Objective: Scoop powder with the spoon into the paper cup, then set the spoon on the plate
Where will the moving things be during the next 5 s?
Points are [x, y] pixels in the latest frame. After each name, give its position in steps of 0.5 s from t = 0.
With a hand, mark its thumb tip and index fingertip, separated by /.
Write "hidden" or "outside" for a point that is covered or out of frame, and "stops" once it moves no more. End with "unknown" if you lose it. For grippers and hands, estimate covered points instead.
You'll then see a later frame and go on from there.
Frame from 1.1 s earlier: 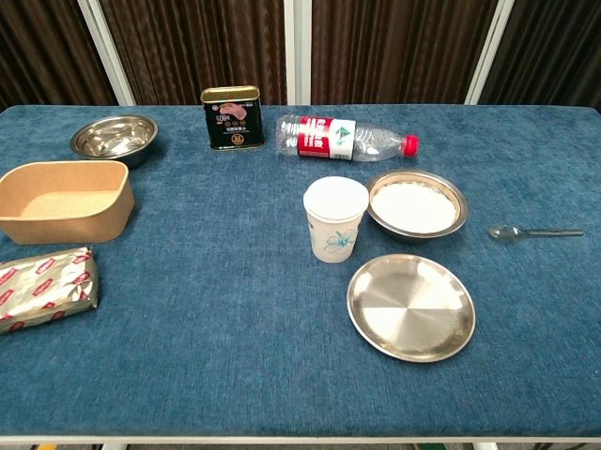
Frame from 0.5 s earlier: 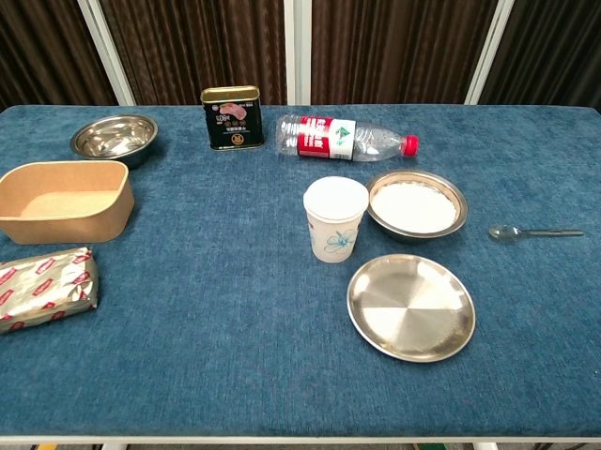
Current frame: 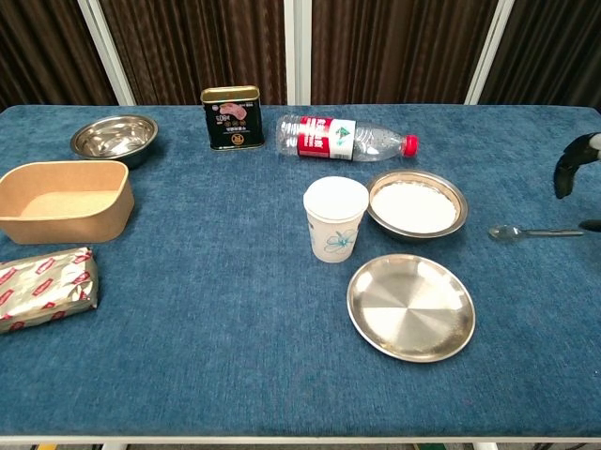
clear plastic spoon: [532, 233] [532, 233] [532, 233] [532, 233] [532, 234] [536, 216] [518, 186] [467, 184] [442, 190] [435, 180] [440, 160]
five-fingered robot hand: [580, 225]/[561, 195] [547, 239]/[534, 217] [546, 239]/[534, 223] [550, 240]/[539, 228] [544, 240]/[537, 230] [548, 221]/[540, 212] [534, 189]/[523, 181] [483, 182]/[471, 177] [458, 185]/[445, 182] [450, 177]/[438, 172] [456, 159]/[445, 152]

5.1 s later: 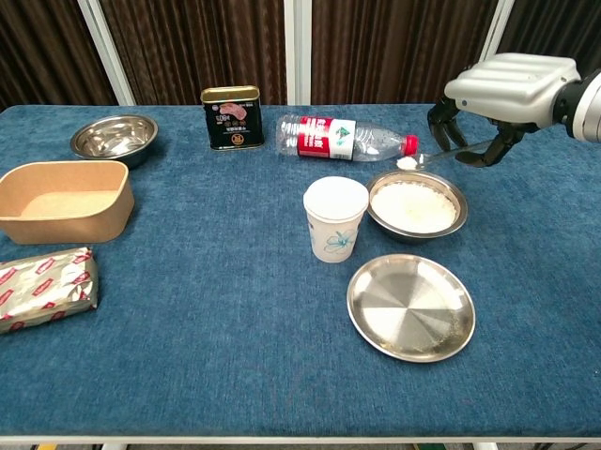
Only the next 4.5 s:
clear plastic spoon: [440, 156] [387, 157] [350, 168] [337, 169] [333, 161] [344, 147] [377, 175] [397, 237] [402, 302] [402, 302]
five-fingered robot hand: [457, 156]/[446, 148] [406, 155]/[392, 147] [371, 150]/[355, 148] [349, 148]/[332, 148] [347, 141]/[329, 142] [365, 128]/[347, 125] [399, 168]/[383, 160] [420, 234]/[397, 219] [430, 292]/[396, 267] [569, 202]/[531, 117]

